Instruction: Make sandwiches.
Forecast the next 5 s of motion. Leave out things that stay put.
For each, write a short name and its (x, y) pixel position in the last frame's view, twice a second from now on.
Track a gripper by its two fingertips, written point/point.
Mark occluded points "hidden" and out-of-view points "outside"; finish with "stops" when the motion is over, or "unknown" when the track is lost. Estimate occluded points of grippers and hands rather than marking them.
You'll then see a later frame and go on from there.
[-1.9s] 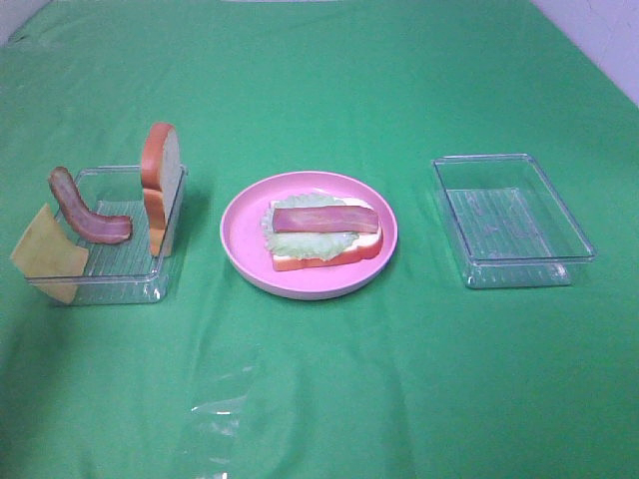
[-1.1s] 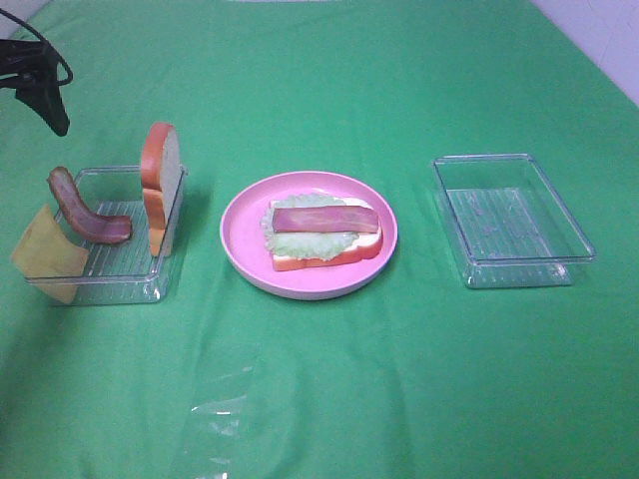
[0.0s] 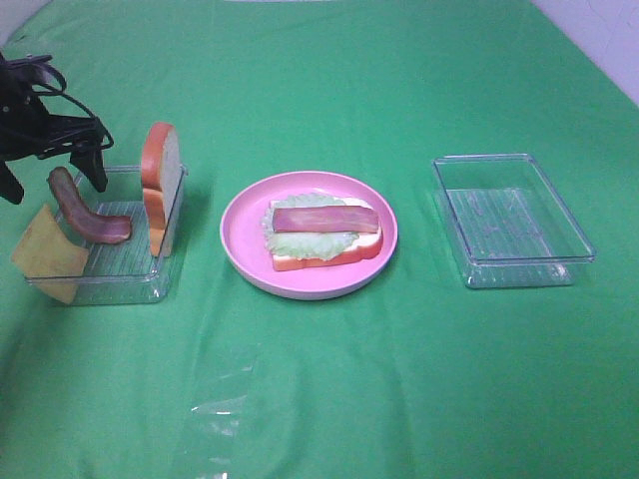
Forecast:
bacon strip: (85, 214) (85, 214) (85, 213) (88, 207) (91, 200) (66, 151) (48, 89) (176, 61) (309, 86) (368, 165) (343, 223)
black robot gripper: (17, 203)/(102, 191) (37, 196)/(88, 189) (54, 188)/(76, 186) (55, 176)/(75, 178) (56, 164)/(75, 169) (37, 111)/(58, 117) (15, 48)/(36, 53) (145, 20)/(167, 25) (284, 48)/(306, 53) (349, 133)/(369, 137) (313, 196)/(331, 202)

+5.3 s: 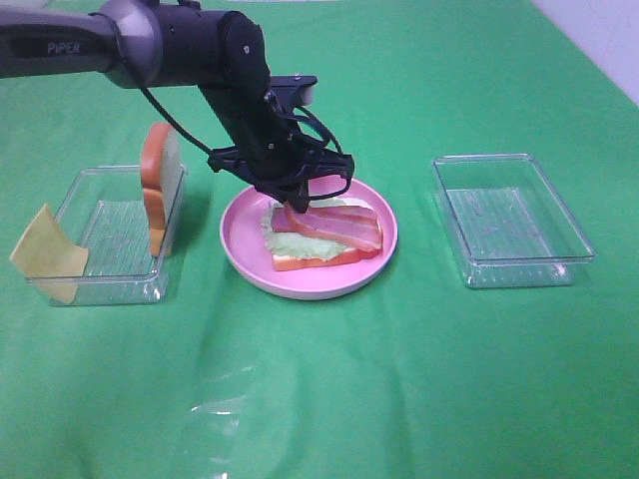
yellow cheese slice: (50, 255) (50, 255) (50, 255) (50, 255) (50, 255) (50, 255) (50, 255) (50, 255) (50, 255) (43, 195) (36, 134)
black robot gripper: (287, 205)/(303, 212) (266, 160)/(334, 168) (207, 97)/(299, 107) (49, 34)/(154, 36) (0, 161)/(60, 155) (0, 223)/(74, 217) (0, 239)/(87, 237) (14, 246)/(62, 242) (22, 246)/(47, 246) (13, 185)/(35, 187) (5, 123)/(22, 127)

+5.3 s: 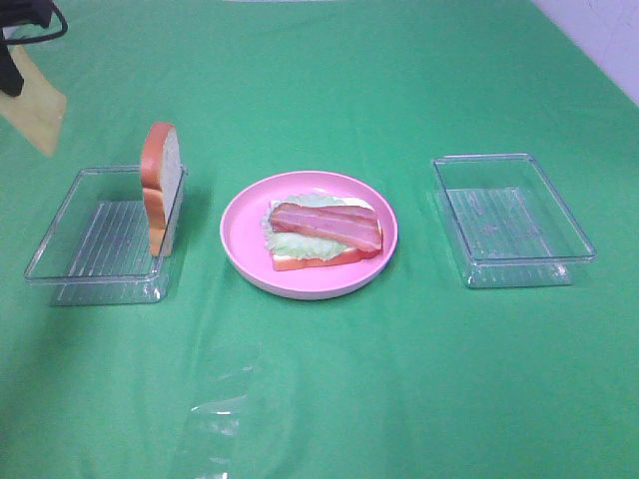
yellow cheese slice: (32, 102) (134, 17) (287, 57) (337, 149) (332, 190) (319, 216) (315, 223) stops
black robot gripper: (0, 90)/(16, 96) (103, 12)/(125, 13) (259, 50)/(279, 52) (316, 142)/(334, 145) (307, 182)/(324, 185) (286, 205)/(306, 208) (271, 188)/(349, 178) (203, 80)/(294, 82) (122, 57)/(220, 68) (109, 112)/(205, 118) (107, 158)/(200, 160)

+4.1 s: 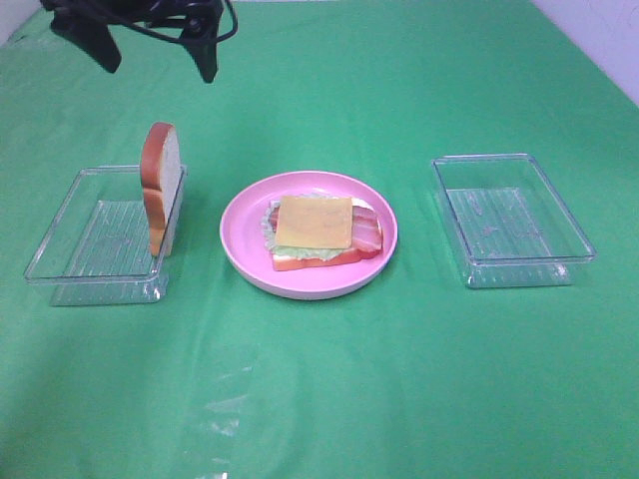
white bread slice: (161, 188) (161, 188) (161, 188) (159, 186) (158, 184) (156, 183) (155, 150) (174, 76) (267, 62) (301, 136) (329, 201)
black robot gripper: (112, 72)/(209, 82) (109, 118)/(204, 124) (106, 164)/(199, 166) (114, 169)/(190, 173) (124, 167)/(180, 175) (134, 165)/(170, 177) (128, 131)/(168, 144) (133, 50)/(184, 64) (220, 47)/(272, 51) (258, 118)/(307, 123) (289, 181)/(337, 186)

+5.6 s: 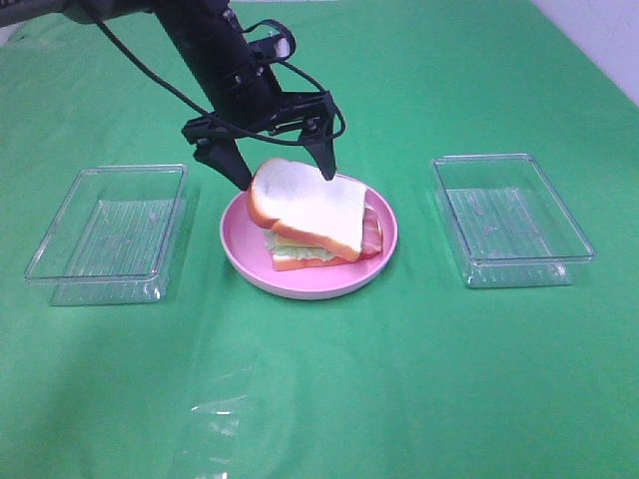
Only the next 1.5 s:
black robot gripper: (245, 190)/(329, 180) (181, 121)/(270, 132) (0, 62)/(89, 65) outside

